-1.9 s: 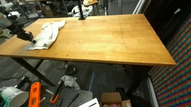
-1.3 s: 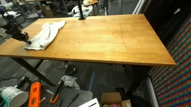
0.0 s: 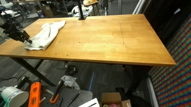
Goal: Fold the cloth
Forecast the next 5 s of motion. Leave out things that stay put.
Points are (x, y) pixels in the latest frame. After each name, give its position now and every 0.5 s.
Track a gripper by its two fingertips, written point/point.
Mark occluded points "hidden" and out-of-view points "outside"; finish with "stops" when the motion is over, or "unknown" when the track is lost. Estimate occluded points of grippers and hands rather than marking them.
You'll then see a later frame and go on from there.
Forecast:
gripper: (31, 42)/(26, 43) (39, 39)/(31, 41) (44, 38)/(35, 41) (43, 37)/(33, 40) (41, 35)/(30, 37) (44, 40)/(33, 42) (48, 42)/(37, 43) (54, 40)/(45, 42) (54, 40)/(45, 42) (52, 32)/(42, 35) (44, 16)/(36, 19)

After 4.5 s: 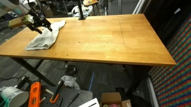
gripper: (51, 31)/(42, 34) (43, 16)/(35, 18) (40, 13)/(34, 16) (46, 18)/(42, 20) (50, 24)/(46, 24) (53, 23)/(50, 23) (57, 22)/(54, 21) (60, 22)/(57, 21) (62, 23)/(60, 22) (64, 22)/(63, 22) (66, 22)/(66, 22)

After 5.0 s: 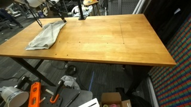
gripper: (66, 22)/(66, 22) (67, 22)/(67, 22) (68, 22)/(68, 21) (69, 22)/(69, 21) (74, 20)/(74, 19) (74, 16)/(72, 13) (63, 13)/(58, 11) (51, 21)/(45, 20) (49, 24)/(42, 25) (49, 26)/(45, 26) (49, 26)/(49, 26)

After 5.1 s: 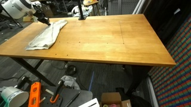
gripper: (50, 25)/(50, 25) (53, 23)/(52, 23) (53, 23)/(53, 22) (55, 22)/(51, 20) (59, 19)/(53, 18) (56, 18)/(49, 17) (59, 21)/(52, 19) (59, 27)/(52, 26) (63, 26)/(57, 24) (66, 26)/(60, 24) (69, 26)/(64, 23)

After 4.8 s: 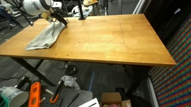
gripper: (67, 26)/(62, 24) (72, 25)/(68, 22) (76, 24)/(73, 21) (77, 22)/(74, 19) (70, 22)/(64, 20) (59, 31)/(50, 31) (50, 34)/(40, 33) (47, 38)/(36, 38) (48, 39)/(38, 40) (42, 41)/(30, 42) (40, 33)/(28, 33)

